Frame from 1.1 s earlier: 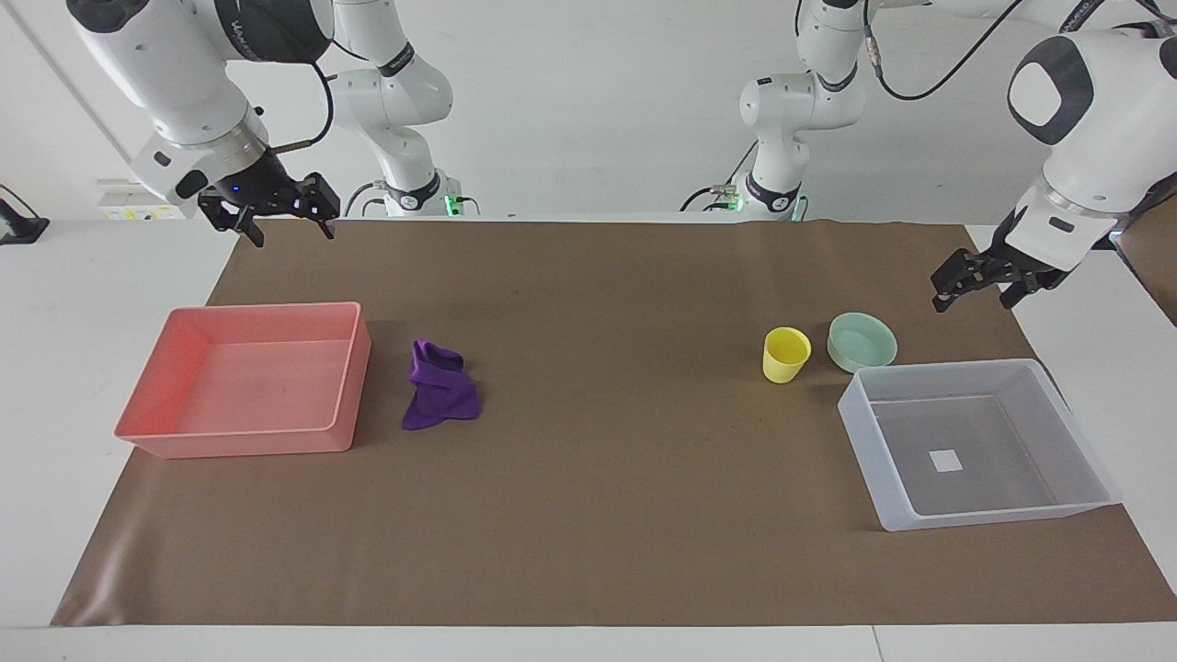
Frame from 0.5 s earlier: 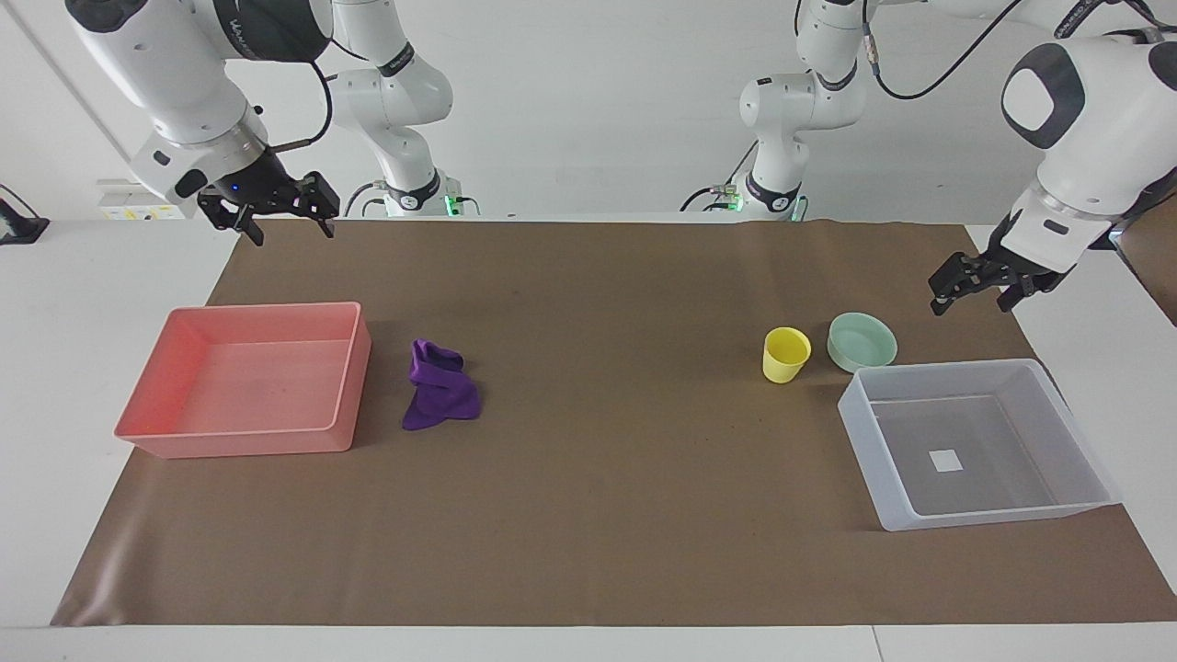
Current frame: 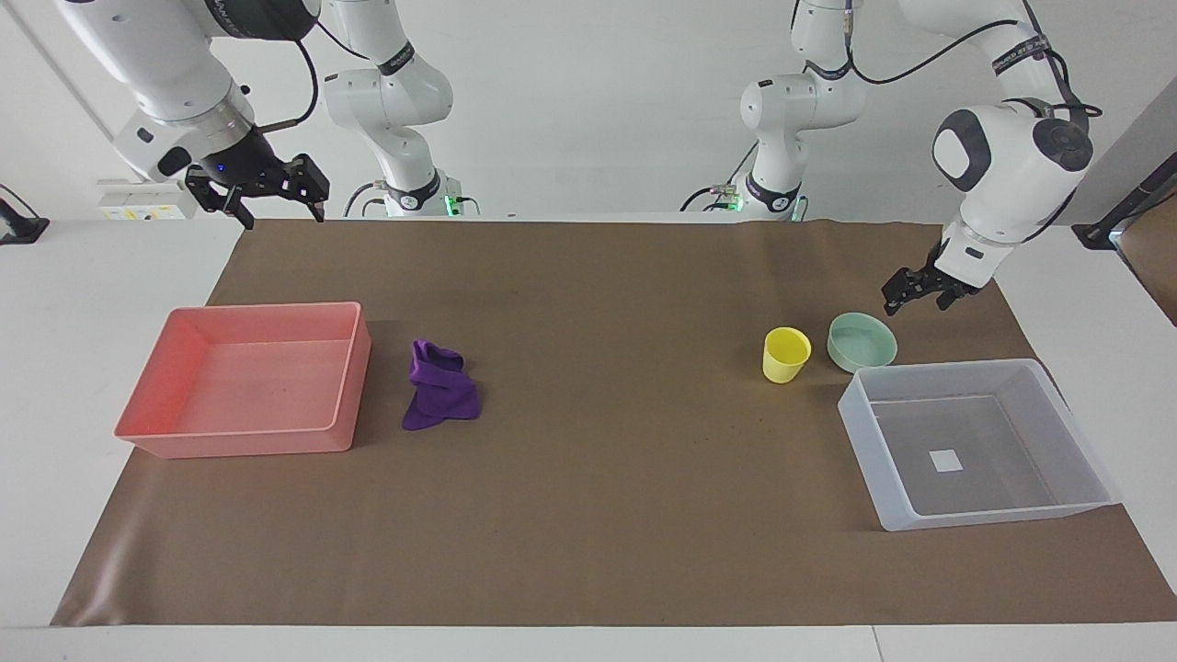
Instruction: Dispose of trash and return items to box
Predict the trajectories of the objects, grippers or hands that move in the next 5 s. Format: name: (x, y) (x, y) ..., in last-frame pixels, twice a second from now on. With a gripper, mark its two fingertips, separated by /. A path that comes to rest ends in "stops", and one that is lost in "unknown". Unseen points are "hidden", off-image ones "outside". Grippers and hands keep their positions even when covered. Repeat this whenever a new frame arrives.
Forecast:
purple cloth: (441, 388) (441, 388) (441, 388) (443, 394) (441, 395) (424, 384) (364, 345) (293, 347) (288, 361) (307, 377) (307, 377)
light green bowl: (861, 342) (861, 342) (865, 352) (872, 346) (915, 324) (957, 374) (951, 457) stops
robot's left gripper: (893, 312)/(942, 306) (881, 327)/(927, 320) (890, 352)/(905, 350) (901, 345)/(902, 344) (947, 299)/(948, 299) (1007, 368)/(1008, 367) (981, 443)/(983, 443) (964, 396)/(1001, 384) (812, 329)/(858, 316) (796, 340)/(838, 326) (807, 348)/(812, 346)
robot's right gripper: (253, 224)/(318, 218) (327, 296)/(390, 283) (404, 371)/(458, 357) (425, 385)/(474, 372) (432, 389)/(452, 384) (417, 376)/(425, 375) (357, 330)/(365, 329) (254, 335)/(262, 335) (283, 358)/(291, 358) (275, 365)/(308, 364) (272, 363)/(330, 356)

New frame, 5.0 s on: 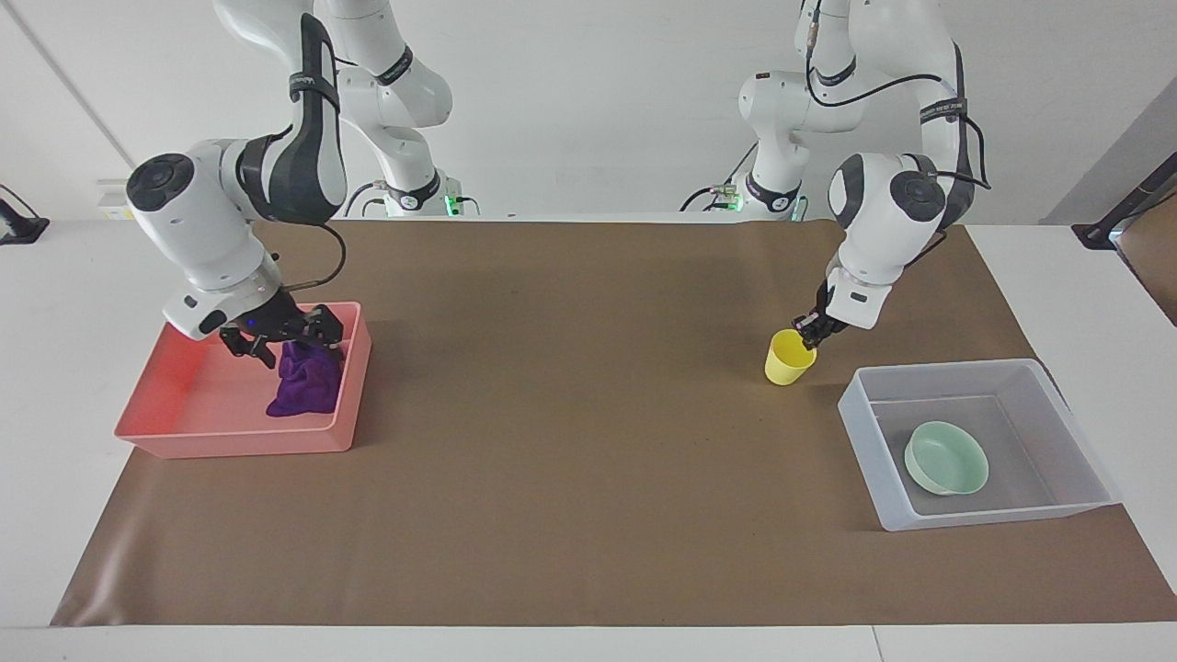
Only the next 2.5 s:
yellow cup: (789, 357) (837, 348) (908, 389) (954, 441) stops
robot's left gripper: (807, 348)/(812, 347) (844, 331)/(845, 330) (986, 366)/(987, 365) (972, 433)/(978, 431) (932, 368)/(982, 361) (929, 248)/(989, 245)
robot's right gripper: (273, 363)/(331, 356) (316, 349)/(375, 336) (281, 287)/(345, 276) (276, 237)/(340, 228) stops

